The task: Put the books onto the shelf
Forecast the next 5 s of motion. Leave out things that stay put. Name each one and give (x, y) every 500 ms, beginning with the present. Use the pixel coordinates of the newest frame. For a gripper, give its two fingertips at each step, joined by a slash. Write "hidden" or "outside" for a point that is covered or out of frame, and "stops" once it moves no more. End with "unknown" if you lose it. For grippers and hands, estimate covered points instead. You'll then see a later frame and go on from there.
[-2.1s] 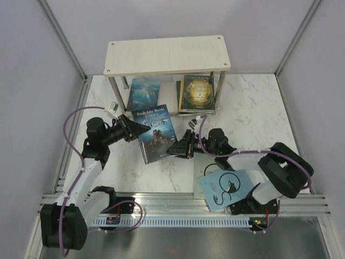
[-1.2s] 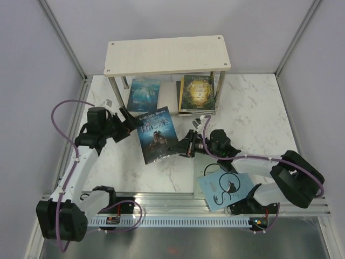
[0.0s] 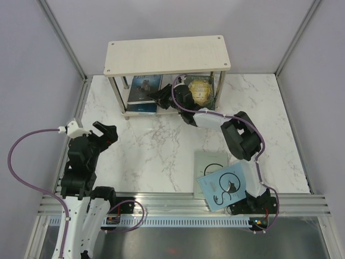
dark blue Wuthering Heights book: (145, 86) (142, 91) (143, 93) stops
light blue book: (226, 186) (226, 186) (226, 186) (226, 186) (226, 186) (226, 186) (225, 187) (216, 191) (212, 189) (210, 193) (205, 198)
pale green book with letter G: (211, 174) (211, 174) (211, 174) (211, 174) (211, 174) (211, 174) (210, 174) (203, 175) (198, 175) stops
robot's left gripper: (99, 136)/(114, 126) (100, 136)/(115, 126) (100, 136)/(115, 126) (100, 136)/(115, 126) (98, 134)/(114, 124) (152, 146)/(166, 147) (160, 159)/(174, 161) (161, 160)/(176, 161) (168, 164)/(181, 165) (179, 172)/(191, 174) (178, 175)/(191, 177)
robot's right gripper: (149, 96)/(150, 98) (143, 100)/(146, 103) (144, 103)/(151, 110) (150, 108)/(159, 114) (152, 133)/(162, 135) (224, 136)/(235, 143) (240, 155)/(248, 164) (205, 153)/(211, 160) (218, 137)/(227, 145) (227, 169)/(238, 176) (213, 171)/(224, 177)

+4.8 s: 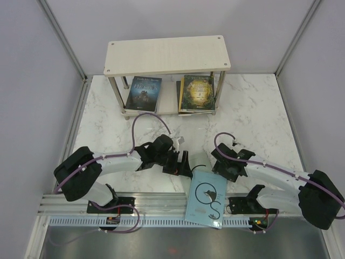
light blue book: (206, 199) (202, 198) (197, 200) (191, 202) (187, 202) (182, 202) (178, 205) (178, 206) (182, 204) (186, 199) (188, 197)
pale green book with letter G: (198, 175) (195, 176) (191, 177) (187, 178) (183, 178) (178, 179) (172, 181) (171, 181) (170, 181) stops
robot's left gripper: (180, 174)/(192, 176) (176, 183)/(188, 184) (172, 197)/(185, 197) (177, 197)/(189, 196) (172, 197)/(183, 196) (168, 197)/(176, 196) (162, 198)/(172, 197) (158, 201)/(169, 200) (163, 200)/(172, 199) (182, 182)/(185, 181) (184, 183)/(190, 181)
robot's right gripper: (216, 172)/(226, 178) (202, 164)/(211, 170) (204, 172)/(213, 177) (197, 180)/(207, 184) (193, 181)/(202, 184) (189, 182)/(198, 184) (184, 182)/(193, 185) (182, 184)/(189, 187) (186, 182)/(191, 185) (192, 186)/(192, 186) (194, 186)/(194, 186)

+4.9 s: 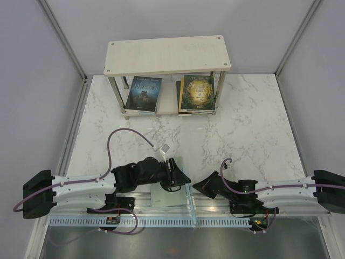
light blue book: (189, 197) (181, 201) (174, 174) (164, 140) (160, 129) (161, 127) (155, 115) (150, 103) (144, 92) stops
robot's left gripper: (185, 182)/(191, 180) (175, 188)/(175, 188) (167, 163)/(168, 163) (154, 129)/(155, 129) (151, 119)/(151, 119) (151, 119)/(152, 118) (130, 115)/(142, 106) (120, 136)/(133, 127) (119, 139)/(132, 131) stops
robot's right gripper: (194, 186)/(194, 186) (194, 186)/(194, 186) (189, 163)/(197, 170) (181, 138)/(192, 144) (173, 139)/(176, 143) (175, 142)/(175, 142) (176, 135)/(176, 135) (159, 106)/(159, 106) (149, 102)/(149, 102) (144, 96)/(149, 104) (147, 99)/(154, 109)

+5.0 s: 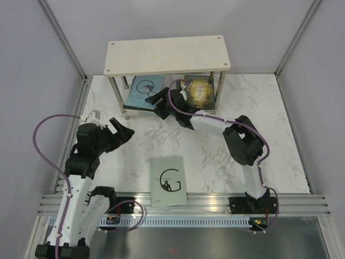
pale green book with letter G: (168, 181) (168, 181) (168, 181) (171, 182) (173, 183) (175, 183) (171, 178) (160, 150) (159, 145) (160, 144) (163, 149)
robot's left gripper: (119, 140)/(133, 131) (124, 144)/(137, 135) (142, 168)/(156, 160) (147, 179)/(162, 172) (163, 178)/(175, 172) (171, 176)/(174, 175) (168, 170)/(170, 169) (155, 142)/(157, 140) (156, 137)/(157, 136) (157, 138)/(158, 136) (155, 141)/(159, 136)
robot's right gripper: (148, 100)/(154, 109) (156, 117)/(165, 124) (187, 161)/(198, 165) (188, 165)/(199, 169) (182, 170)/(192, 173) (178, 170)/(187, 174) (183, 162)/(196, 167) (176, 162)/(187, 166) (167, 157)/(175, 161) (172, 158)/(173, 159) (175, 161)/(176, 161)

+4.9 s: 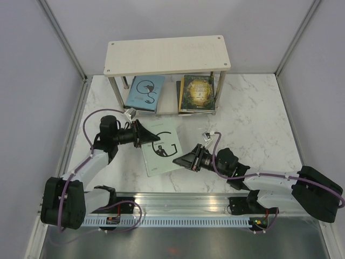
pale green book with letter G: (162, 147) (165, 155) (156, 122) (147, 92) (144, 87) (144, 90) (143, 92) stops
robot's left gripper: (158, 140)/(159, 138) (129, 136)/(142, 128) (108, 140)/(125, 132) (107, 141)/(124, 133) (109, 141)/(126, 134) stops
robot's right gripper: (174, 161)/(174, 162) (179, 166)/(180, 166) (167, 138)/(168, 139) (154, 100)/(155, 102) (151, 95)/(152, 97) (147, 94)/(149, 99) (148, 97)/(154, 108) (149, 102)/(157, 113) (153, 102)/(154, 104) (151, 100)/(160, 110) (166, 113)/(177, 120)

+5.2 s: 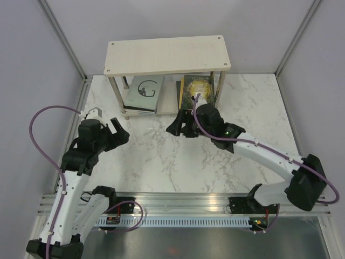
robot's left gripper: (111, 141)/(128, 134) (107, 122)/(124, 115) (107, 133)/(122, 128) (109, 127)/(124, 124) (110, 125)/(127, 123) stops
robot's right gripper: (168, 129)/(180, 130) (192, 130)/(208, 124) (203, 126)/(222, 123) (202, 125)/(221, 122) (210, 119)/(230, 117) (232, 130)/(250, 132) (241, 132)/(258, 135) (237, 121)/(254, 123) stops

